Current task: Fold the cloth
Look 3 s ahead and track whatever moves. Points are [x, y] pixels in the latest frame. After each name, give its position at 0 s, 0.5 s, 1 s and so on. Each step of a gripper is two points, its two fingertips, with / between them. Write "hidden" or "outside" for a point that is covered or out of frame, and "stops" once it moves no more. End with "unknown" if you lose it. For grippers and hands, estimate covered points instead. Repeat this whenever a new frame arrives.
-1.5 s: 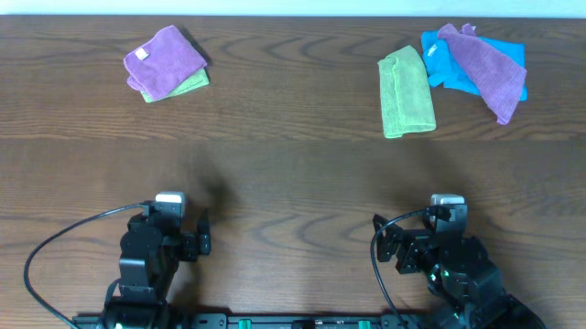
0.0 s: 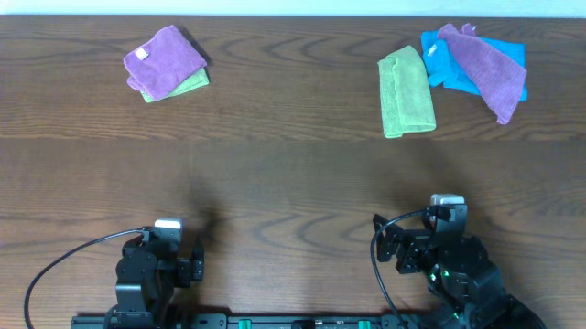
robot's right gripper: [376, 217]/[421, 215] [376, 217]/[421, 215] [381, 221]/[426, 221] [424, 218]/[472, 227] [413, 221]/[459, 224] [408, 224]/[455, 223] [408, 224]/[455, 223]

